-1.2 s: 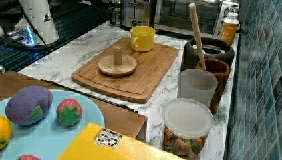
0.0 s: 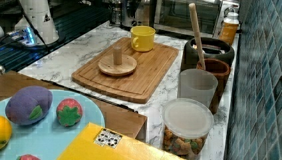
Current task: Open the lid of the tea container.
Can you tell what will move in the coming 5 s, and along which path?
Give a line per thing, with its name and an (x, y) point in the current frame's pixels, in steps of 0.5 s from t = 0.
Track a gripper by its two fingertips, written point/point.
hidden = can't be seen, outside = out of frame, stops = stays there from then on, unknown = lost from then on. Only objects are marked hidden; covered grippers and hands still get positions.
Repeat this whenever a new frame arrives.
wooden lid with peg handle: (117, 63) (117, 63) (117, 63) (117, 63) (117, 63) (117, 63) (118, 63) (118, 64) (119, 65) (120, 66) (123, 50)
black robot gripper: outside (108, 28)/(131, 28) (107, 38)/(130, 37) (105, 48)/(129, 46) (104, 54)/(129, 53) (105, 59)/(128, 58) (108, 61)/(126, 60) (111, 64)/(123, 62) (113, 64)/(124, 63) (114, 63)/(125, 63) (117, 47)/(128, 47)

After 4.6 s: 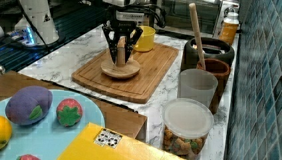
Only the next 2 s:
wooden lid with peg handle: (121, 66) (124, 46) (127, 26) (130, 14) (132, 10)
black robot gripper: (115, 63)/(126, 63) (118, 43)/(129, 43) (121, 23)/(132, 23) (124, 11)/(135, 10) (126, 7)/(137, 6)

